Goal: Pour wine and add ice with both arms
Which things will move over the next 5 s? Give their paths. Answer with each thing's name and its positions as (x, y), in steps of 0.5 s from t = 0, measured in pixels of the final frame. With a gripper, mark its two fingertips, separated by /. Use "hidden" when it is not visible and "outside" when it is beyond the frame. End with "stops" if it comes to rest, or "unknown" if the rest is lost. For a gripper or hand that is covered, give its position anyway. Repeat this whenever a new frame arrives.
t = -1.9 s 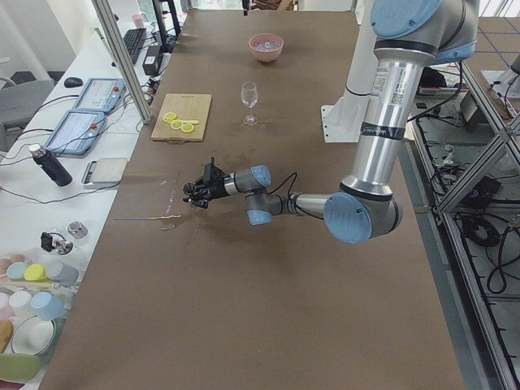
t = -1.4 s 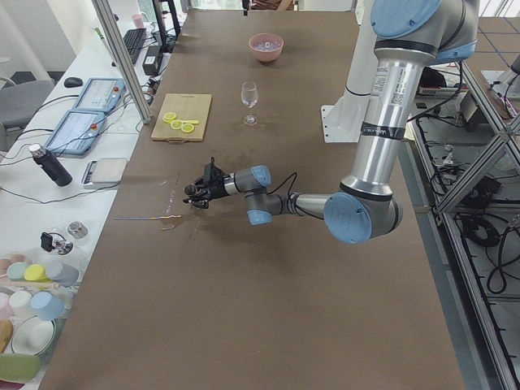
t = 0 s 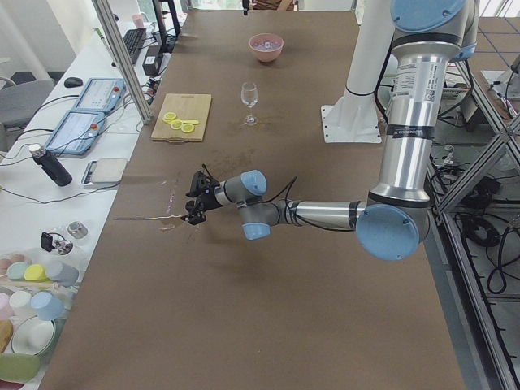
robot's right gripper: (245, 17)/(246, 12) (245, 17)/(246, 12) (245, 16)/(246, 12) (246, 16)/(246, 11) (251, 27)/(251, 20) (260, 38)/(258, 30) (267, 44)/(263, 36) (269, 47)/(264, 39) (268, 47)/(264, 41) stops

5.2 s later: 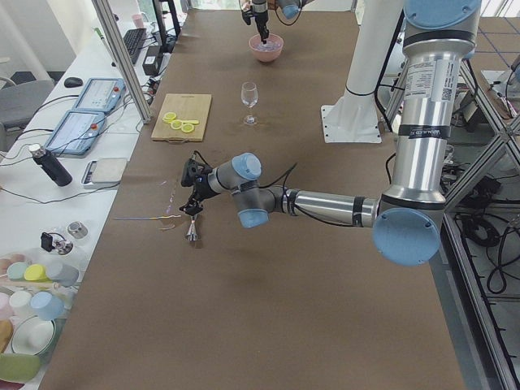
clear ice cube: (265, 43) (256, 37) (248, 33) (244, 40) (247, 54) (252, 70) (253, 79) (251, 87) (249, 102) stops
robot's left gripper: (181, 209)/(187, 187) (181, 210)/(186, 188) (165, 213)/(172, 189) (156, 219)/(165, 193) (159, 225)/(168, 198) (160, 228)/(169, 200) (161, 229)/(169, 202) (161, 231)/(169, 203) (162, 231)/(170, 204) (159, 232)/(169, 205) (152, 243)/(168, 217)
robot's right gripper: (263, 44)/(262, 42) (256, 36)/(255, 34) (246, 32)/(245, 30) (242, 39)/(242, 37) (246, 57)/(246, 56) (253, 73)/(253, 71) (252, 79)/(253, 78) (250, 81)/(251, 79) (248, 81)/(249, 79) (243, 75)/(246, 69) (240, 65)/(240, 58)

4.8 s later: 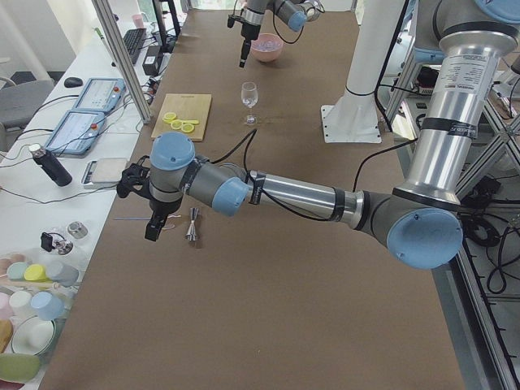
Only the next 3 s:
robot's left gripper: (155, 236)/(168, 210) (153, 249)/(169, 223) (152, 252)/(168, 225) (152, 273)/(168, 246) (162, 275)/(175, 247) stops
robot's right gripper: (241, 70)/(243, 64) (239, 56)/(238, 48) (239, 27)/(236, 18) (244, 10)/(242, 3) (250, 10)/(248, 3) stops

